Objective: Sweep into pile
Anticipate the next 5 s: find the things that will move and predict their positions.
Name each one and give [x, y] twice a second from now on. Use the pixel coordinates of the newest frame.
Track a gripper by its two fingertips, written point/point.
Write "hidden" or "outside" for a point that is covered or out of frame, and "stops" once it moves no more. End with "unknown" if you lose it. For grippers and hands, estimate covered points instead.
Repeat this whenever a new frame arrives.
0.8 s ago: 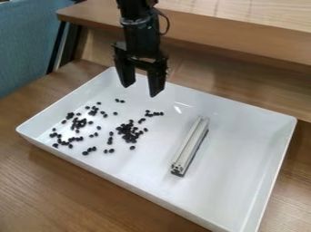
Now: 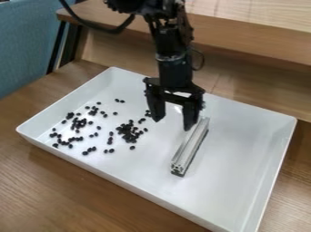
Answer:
silver aluminum extrusion bar: [190, 146] [190, 146] [190, 146] [190, 146] [173, 152] [146, 147] [124, 134] [114, 128] [103, 121] [98, 118] [96, 118]
small black beans: [103, 127] [103, 127] [103, 127] [103, 127] [103, 127] [102, 127] [98, 125] [93, 123] [88, 122] [84, 121] [81, 121]
black robot gripper: [158, 121]/[188, 130] [164, 132]/[197, 140] [172, 144]/[205, 152] [179, 148]/[201, 156] [164, 152]/[181, 162] [137, 147]/[154, 157] [118, 135]/[132, 144] [107, 128]/[122, 137] [97, 121]/[112, 130] [85, 120]/[105, 129] [72, 124]/[101, 131]

